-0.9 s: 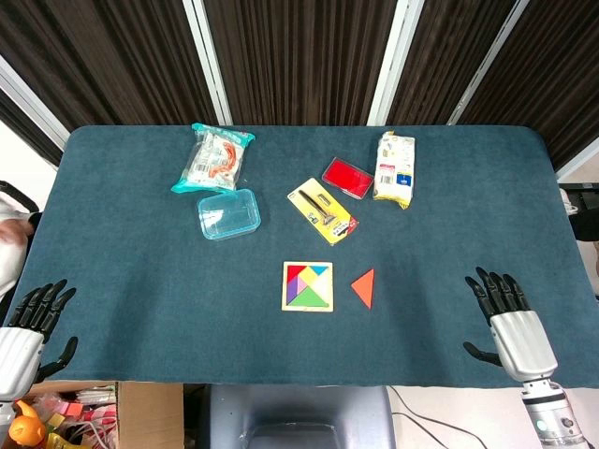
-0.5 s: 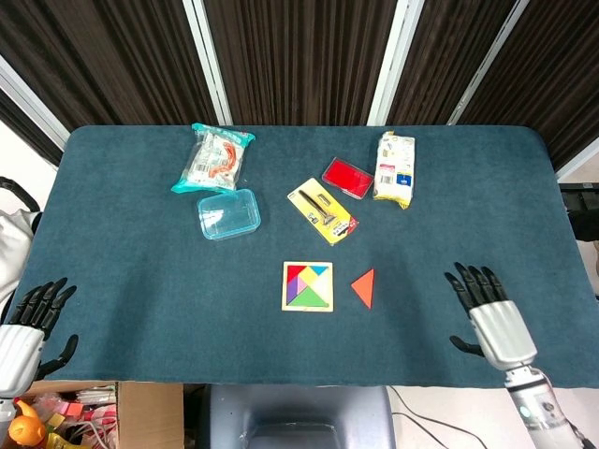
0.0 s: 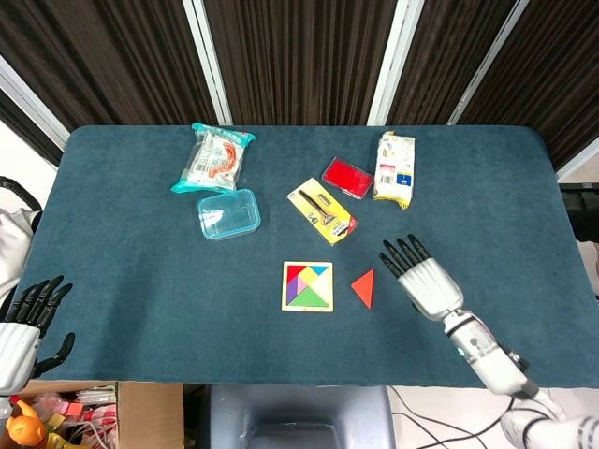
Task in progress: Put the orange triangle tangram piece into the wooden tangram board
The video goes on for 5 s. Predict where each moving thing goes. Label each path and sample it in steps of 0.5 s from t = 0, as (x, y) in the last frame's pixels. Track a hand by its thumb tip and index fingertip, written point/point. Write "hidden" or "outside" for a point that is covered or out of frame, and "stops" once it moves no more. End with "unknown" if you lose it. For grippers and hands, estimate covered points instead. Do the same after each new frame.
right robot hand: (408, 297)/(379, 254) (372, 291)/(360, 266) (361, 295)/(349, 274) (357, 292)/(346, 273) (339, 277)/(327, 255) (324, 277)/(313, 254) (316, 282)/(306, 259) (313, 288)/(302, 266) (312, 292)/(300, 269) stops

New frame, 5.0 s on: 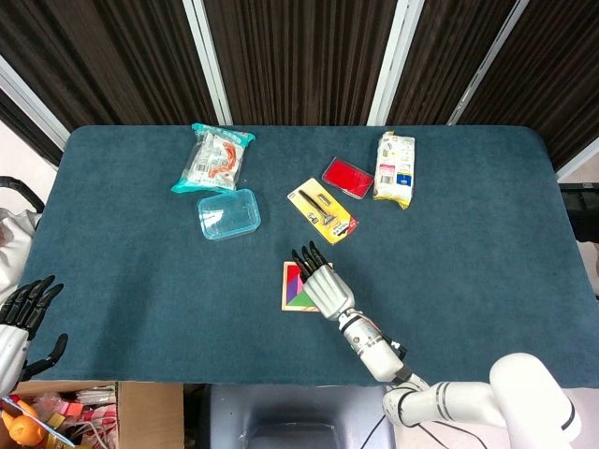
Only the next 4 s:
right robot hand: (313, 294)/(301, 274) (312, 295)/(301, 275) (312, 304)/(299, 288) (317, 304)/(305, 293) (324, 300)/(312, 287) (320, 287)/(309, 267) (317, 290)/(306, 269) (320, 296)/(308, 280) (331, 293)/(314, 267)

